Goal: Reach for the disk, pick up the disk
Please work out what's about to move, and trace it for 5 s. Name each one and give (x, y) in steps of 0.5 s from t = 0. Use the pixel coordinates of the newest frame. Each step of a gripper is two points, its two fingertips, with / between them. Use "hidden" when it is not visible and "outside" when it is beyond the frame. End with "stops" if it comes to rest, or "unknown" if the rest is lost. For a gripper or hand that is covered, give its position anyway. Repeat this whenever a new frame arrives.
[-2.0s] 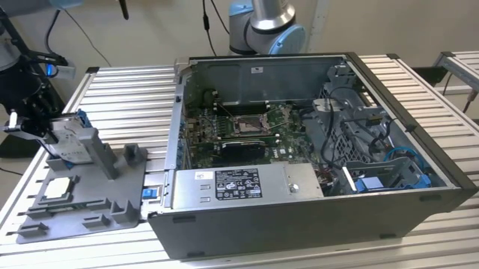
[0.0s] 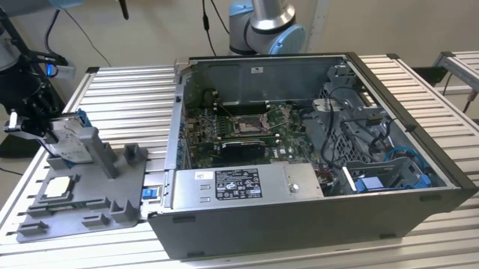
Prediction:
hard disk in blue caddy: (72, 139) (71, 137) (70, 136) (69, 134) (68, 133) (67, 131) stops
gripper: (54, 141)/(54, 141) (55, 140)/(55, 140) (54, 139)/(54, 139) (52, 136)/(52, 136) (51, 134)/(51, 134) (50, 133)/(50, 133) stops

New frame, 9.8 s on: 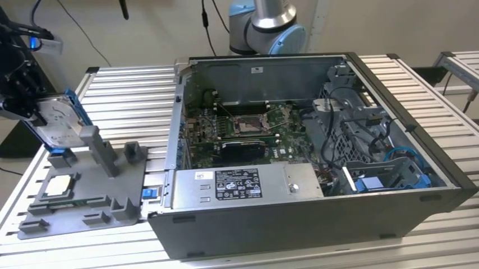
hard disk in blue caddy: (59, 121) (59, 121) (59, 120) (58, 120) (58, 119) (58, 119) (56, 116) (54, 113) (53, 111) (51, 109) (50, 108)
gripper: (42, 124)/(42, 124) (42, 123)/(42, 123) (42, 123)/(42, 123) (41, 123)/(41, 123) (41, 122)/(41, 122) (40, 121)/(40, 121) (38, 119)/(38, 119) (36, 115)/(36, 115) (34, 113)/(34, 113) stops

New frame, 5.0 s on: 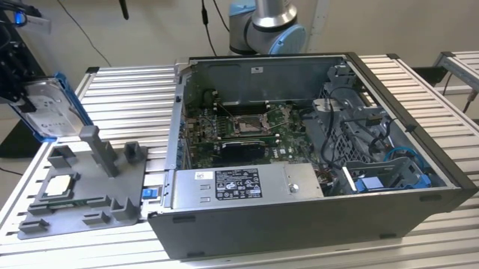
hard disk in blue caddy: (50, 108) (50, 107) (49, 106) (49, 105) (48, 105) (48, 104) (47, 103) (47, 103) (44, 99) (41, 94) (38, 89)
gripper: (31, 110)/(31, 110) (31, 109)/(31, 109) (31, 109)/(31, 109) (30, 108)/(30, 108) (30, 108)/(30, 108) (29, 108)/(29, 108) (29, 107)/(29, 107) (28, 105)/(28, 105) (25, 102)/(25, 102) (21, 96)/(21, 96) (17, 91)/(17, 91)

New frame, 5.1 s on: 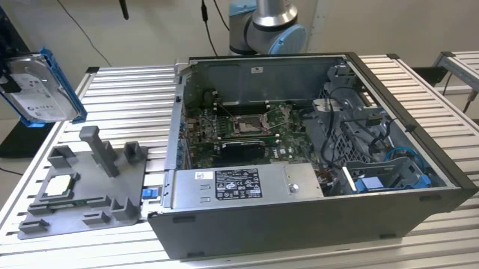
hard disk in blue caddy: (37, 88) (34, 83) (30, 79) (28, 75) (25, 71) (22, 67) (19, 62) (16, 57) (11, 51) (7, 44) (4, 37)
gripper: (16, 90)/(16, 90) (12, 85)/(12, 85) (8, 81)/(8, 81) (5, 77)/(5, 77) (2, 73)/(2, 73) outside outside outside outside outside outside

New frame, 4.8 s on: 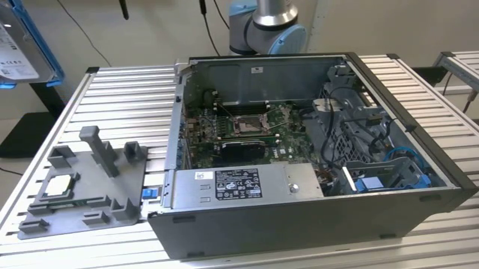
hard disk in blue caddy: (5, 39) (2, 34) (1, 29) (0, 26) (0, 26) (0, 26) (3, 26) (6, 25) (13, 25) (23, 24) (28, 24)
gripper: outside outside outside outside outside outside outside outside outside outside (7, 20)/(7, 20)

